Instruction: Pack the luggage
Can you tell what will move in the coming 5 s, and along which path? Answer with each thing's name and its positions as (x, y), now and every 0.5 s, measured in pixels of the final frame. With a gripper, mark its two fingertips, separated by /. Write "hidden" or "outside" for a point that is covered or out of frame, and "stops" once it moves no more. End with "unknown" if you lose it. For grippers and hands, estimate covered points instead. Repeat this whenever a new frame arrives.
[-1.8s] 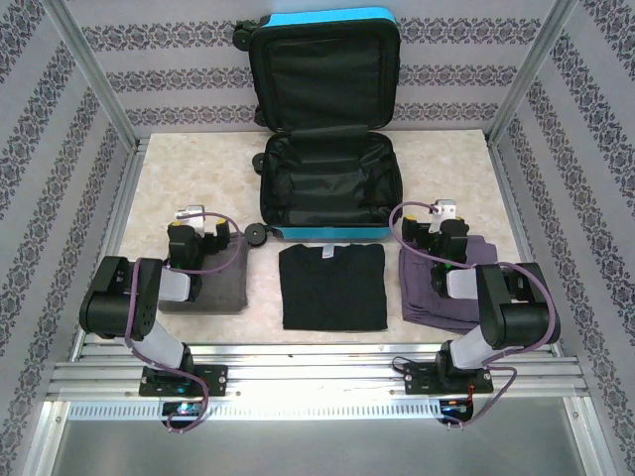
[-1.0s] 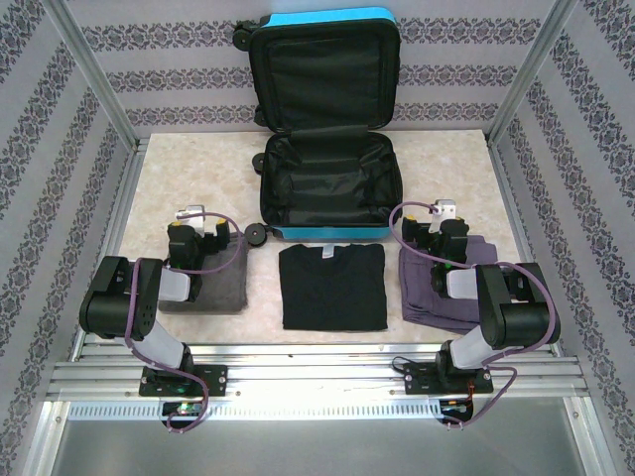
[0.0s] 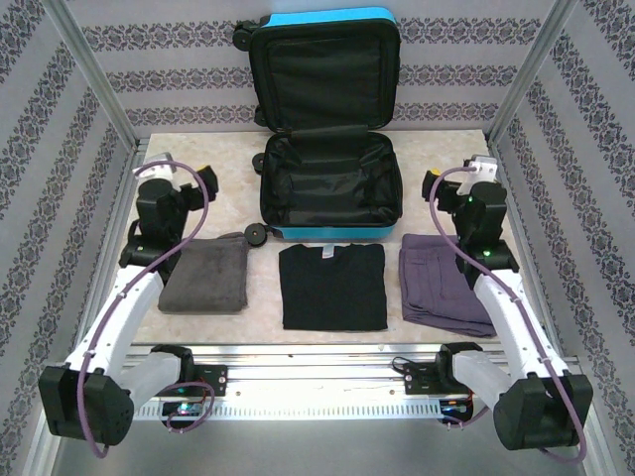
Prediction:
black folded T-shirt: (333, 288) (333, 288) (333, 288) (333, 288) (330, 288) (334, 285) (330, 249) (322, 204) (324, 199) (325, 194) (325, 190)
robot's left gripper: (167, 181)/(204, 169) (250, 241)/(282, 236) (271, 281)/(302, 275) (280, 291)/(309, 285) (282, 292)/(302, 287) (306, 288)/(307, 288) (312, 245)/(313, 245) (298, 199)/(299, 199) (292, 164)/(293, 164) (278, 164)/(297, 159) (279, 165)/(299, 160)
robot's right gripper: (435, 172)/(475, 178) (379, 223)/(407, 226) (365, 273)/(390, 278) (361, 286)/(385, 291) (358, 287)/(370, 289) (358, 281)/(359, 281) (351, 250)/(351, 250) (340, 193)/(341, 193) (338, 159)/(338, 159) (346, 166)/(361, 171) (344, 163)/(355, 166)

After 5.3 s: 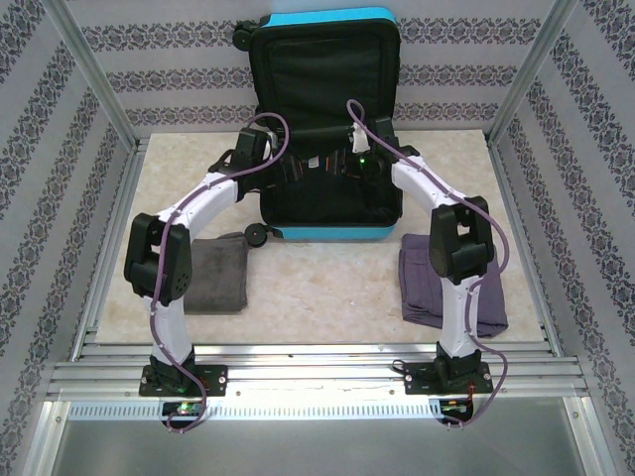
purple folded trousers: (451, 284) (451, 284) (451, 284) (451, 284) (451, 284) (438, 284) (416, 285) (376, 286) (344, 286) (341, 287) (339, 271)
robot's left gripper: (276, 175)/(296, 170) (273, 180)/(293, 175) (314, 203)/(336, 203) (368, 275)/(390, 279) (395, 282)/(416, 284) (404, 282)/(420, 283) (394, 282)/(397, 282) (328, 287)/(331, 287) (294, 285)/(311, 285) (293, 286)/(313, 286) (303, 283)/(305, 283)
robot's right gripper: (330, 166)/(340, 168) (341, 174)/(351, 178) (390, 169)/(402, 175) (451, 212)/(466, 227) (449, 216)/(464, 231) (446, 221)/(461, 237) (446, 222)/(461, 237) (432, 224)/(447, 237) (382, 261)/(400, 268) (368, 281)/(386, 285) (372, 277)/(372, 277)

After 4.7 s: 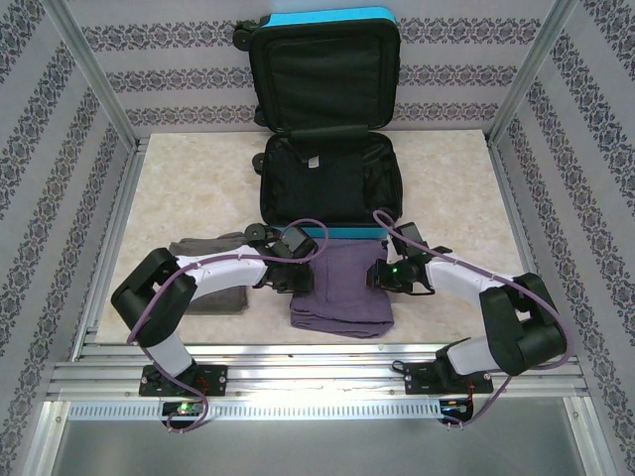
purple folded trousers: (341, 287) (338, 261) (335, 235) (333, 209) (332, 188) stops
robot's left gripper: (301, 287)/(308, 287) (301, 268)/(303, 268) (297, 202)/(298, 202) (279, 169)/(296, 165) (245, 181)/(266, 177) (195, 258)/(220, 251) (166, 276)/(191, 259) (169, 276)/(191, 257) (185, 291)/(202, 273) (178, 285)/(198, 267) (172, 291)/(194, 274)
robot's right gripper: (369, 282)/(377, 284) (370, 260)/(370, 260) (367, 201)/(367, 201) (356, 159)/(368, 164) (366, 173)/(381, 178) (308, 217)/(324, 219) (253, 267)/(270, 267) (232, 265)/(249, 266) (225, 262)/(242, 262) (234, 269)/(254, 267) (226, 276)/(244, 274)

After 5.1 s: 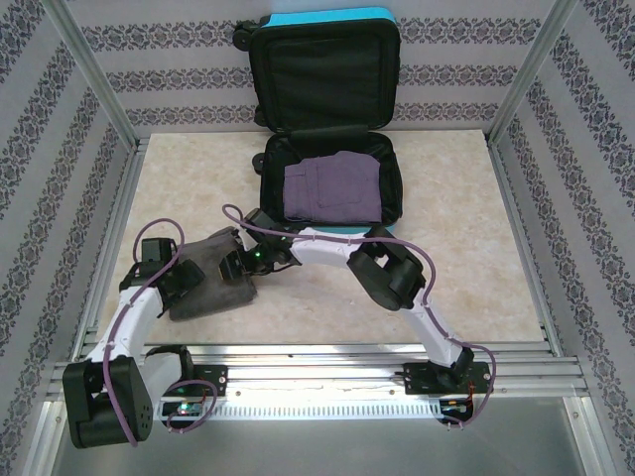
gray folded towel: (207, 275) (209, 273) (223, 260) (223, 260) (221, 253) (217, 236) (223, 210) (291, 165) (320, 170) (331, 176) (332, 178)
robot's left gripper: (173, 293)/(195, 276) (176, 289)/(197, 271) (178, 290)/(198, 272) (190, 284)/(208, 267) (201, 275)/(208, 269) (193, 255)/(194, 254) (201, 221)/(202, 219) (265, 169)/(267, 168) (298, 163)/(299, 162) (292, 177)/(306, 170) (284, 146)/(303, 141)
robot's right gripper: (224, 275)/(242, 274) (232, 269)/(234, 269) (244, 254)/(246, 254) (245, 255)/(247, 255) (244, 255)/(245, 255) (236, 246)/(238, 245) (239, 207)/(241, 207) (305, 169)/(307, 169) (342, 168)/(343, 168) (350, 181)/(358, 184) (366, 166)/(379, 170)

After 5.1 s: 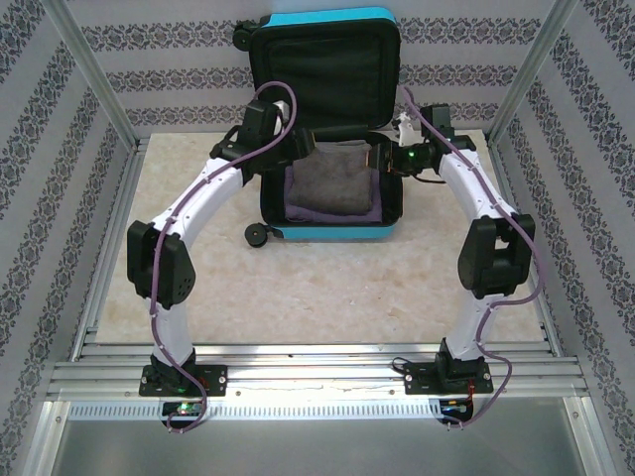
turquoise wheeled suitcase: (325, 125) (325, 125) (325, 125) (325, 125) (325, 125) (325, 125) (325, 125) (324, 124) (324, 124) (324, 129) (322, 145)
robot's left gripper: (290, 147)/(309, 143) (309, 164)/(327, 160) (299, 174)/(316, 168) (299, 173)/(314, 167) (293, 175)/(309, 170) (271, 195)/(289, 190) (259, 220)/(278, 215) (255, 222)/(274, 217) (251, 223)/(271, 218) (243, 223)/(263, 217) (230, 218)/(253, 212)
robot's right gripper: (367, 163)/(379, 166) (351, 162)/(355, 164) (343, 170)/(345, 171) (342, 166)/(344, 168) (339, 158)/(345, 161) (366, 87)/(376, 91) (399, 36)/(417, 39) (394, 47)/(413, 51) (388, 45)/(393, 45) (392, 55)/(394, 54) (387, 106)/(397, 103)

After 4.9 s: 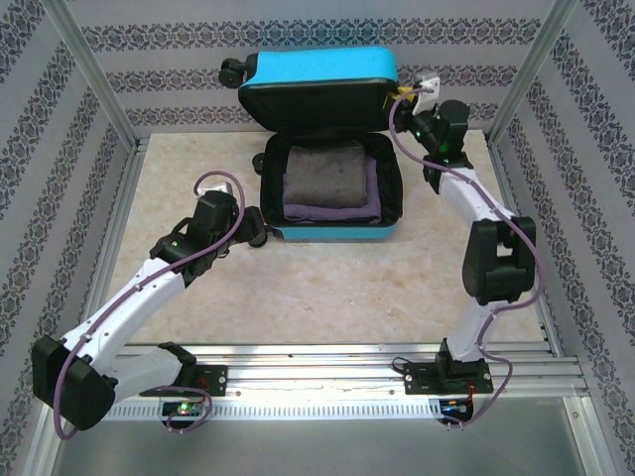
turquoise wheeled suitcase: (321, 142) (322, 157) (322, 172) (341, 186) (363, 199) (377, 206) (377, 207) (375, 206) (345, 199) (318, 195) (321, 199)
robot's left gripper: (233, 222)/(256, 216) (218, 187)/(243, 180) (206, 157)/(226, 146) (227, 174)/(243, 165) (268, 213)/(286, 207) (298, 231)/(321, 232) (285, 153)/(305, 150) (307, 161)/(321, 157) (265, 182)/(281, 177) (293, 241)/(310, 240) (283, 201)/(305, 200)
robot's right gripper: (388, 92)/(396, 90) (400, 147)/(420, 145) (406, 177)/(428, 183) (388, 168)/(406, 177) (412, 162)/(434, 173) (420, 171)/(443, 181) (425, 195)/(450, 209) (417, 208)/(440, 223) (379, 168)/(403, 176) (317, 143)/(338, 139) (354, 164)/(376, 165)

